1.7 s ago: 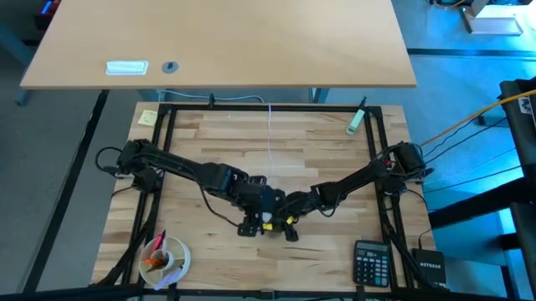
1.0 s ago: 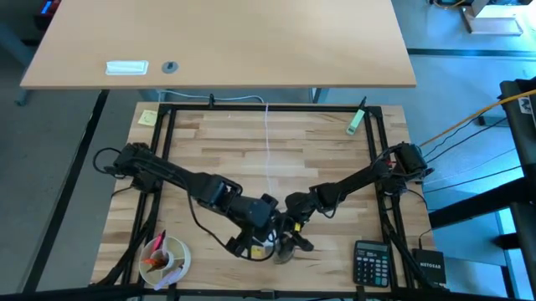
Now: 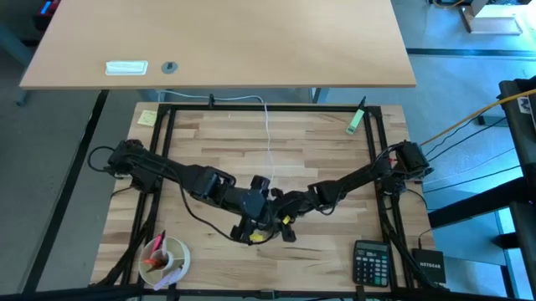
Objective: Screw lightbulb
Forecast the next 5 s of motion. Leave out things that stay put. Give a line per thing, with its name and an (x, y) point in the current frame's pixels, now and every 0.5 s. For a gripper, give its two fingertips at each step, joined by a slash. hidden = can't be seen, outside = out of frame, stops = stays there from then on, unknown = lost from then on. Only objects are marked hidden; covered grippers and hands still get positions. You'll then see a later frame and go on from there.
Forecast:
robot's left gripper: (274, 203)/(266, 223) (258, 183)/(261, 202) (254, 182)/(261, 198) (258, 186)/(264, 203) (257, 179)/(263, 197) (235, 177)/(240, 195) (233, 190)/(237, 208) (237, 199)/(240, 216) (242, 201)/(244, 218) (244, 201)/(245, 217) (249, 203)/(252, 218)
robot's right gripper: (264, 229)/(262, 220) (262, 209)/(263, 200) (262, 207)/(264, 198) (263, 207)/(264, 198) (263, 207)/(264, 198) (257, 211)/(258, 202) (254, 214)/(256, 199) (260, 214)/(262, 197) (268, 208)/(269, 191) (267, 205)/(268, 186) (263, 200)/(261, 180)

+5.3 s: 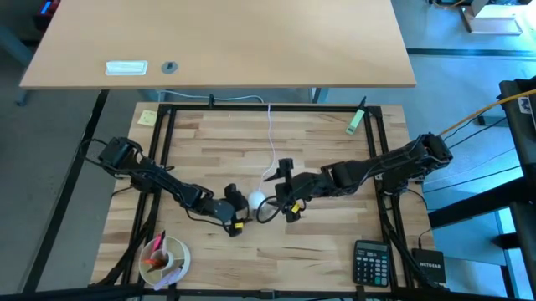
robot's right gripper: (267, 200)/(265, 180) (268, 208)/(267, 189) (257, 197)/(258, 178) (264, 200)/(266, 182) (263, 204)/(266, 187) (256, 207)/(260, 190) (260, 211)/(259, 199) (268, 218)/(258, 209) (261, 212)/(252, 196) (256, 201)/(261, 183) (257, 204)/(263, 188)

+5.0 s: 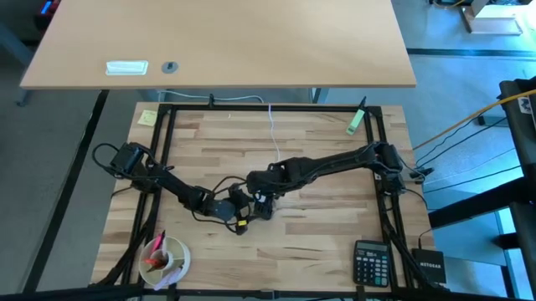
robot's right gripper: (257, 204)/(263, 188) (264, 210)/(259, 196) (266, 211)/(255, 196) (261, 204)/(251, 185) (273, 203)/(269, 182) (254, 205)/(259, 184) (266, 205)/(270, 183) (252, 198)/(255, 178) (243, 196)/(246, 175) (258, 198)/(267, 181) (257, 201)/(267, 185)

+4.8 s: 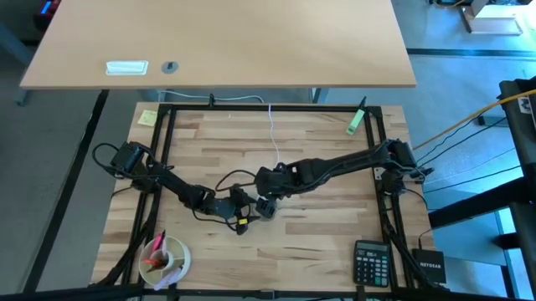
white lightbulb: (263, 200) hidden hidden hidden hidden hidden hidden hidden (322, 166) stops
robot's left gripper: (256, 202)/(260, 217) (257, 202)/(260, 217) (256, 202)/(260, 216) (256, 202)/(260, 217) (256, 202)/(260, 217) (257, 202)/(260, 217) (257, 202)/(260, 217) (252, 202)/(254, 217) (244, 198)/(247, 213) (241, 184)/(244, 199) (237, 165)/(239, 180)
robot's right gripper: (257, 201)/(266, 184) (257, 205)/(265, 191) (262, 209)/(263, 195) (266, 216)/(256, 204) (291, 198)/(286, 183) (322, 177)/(323, 165) (315, 173)/(317, 160) (304, 166)/(307, 151) (298, 164)/(301, 149) (299, 163)/(304, 148) (292, 152)/(294, 139)

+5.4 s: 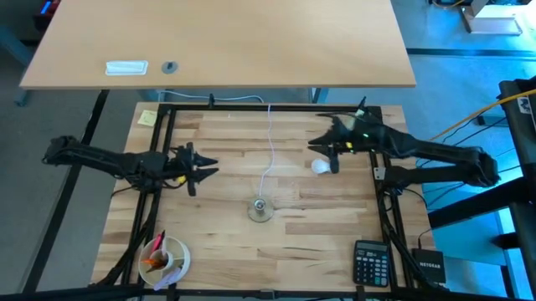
robot's left gripper: (220, 163)/(220, 170) (215, 163)/(216, 169) (213, 165)/(213, 170) (210, 163)/(210, 169) (210, 166)/(211, 171) (206, 164)/(206, 170) stops
robot's right gripper: (307, 146)/(307, 143) (321, 155)/(321, 155) (322, 165)/(322, 165) (325, 165)/(325, 165) (326, 164)/(326, 164) (327, 164)/(327, 164) (331, 156)/(332, 156) stops

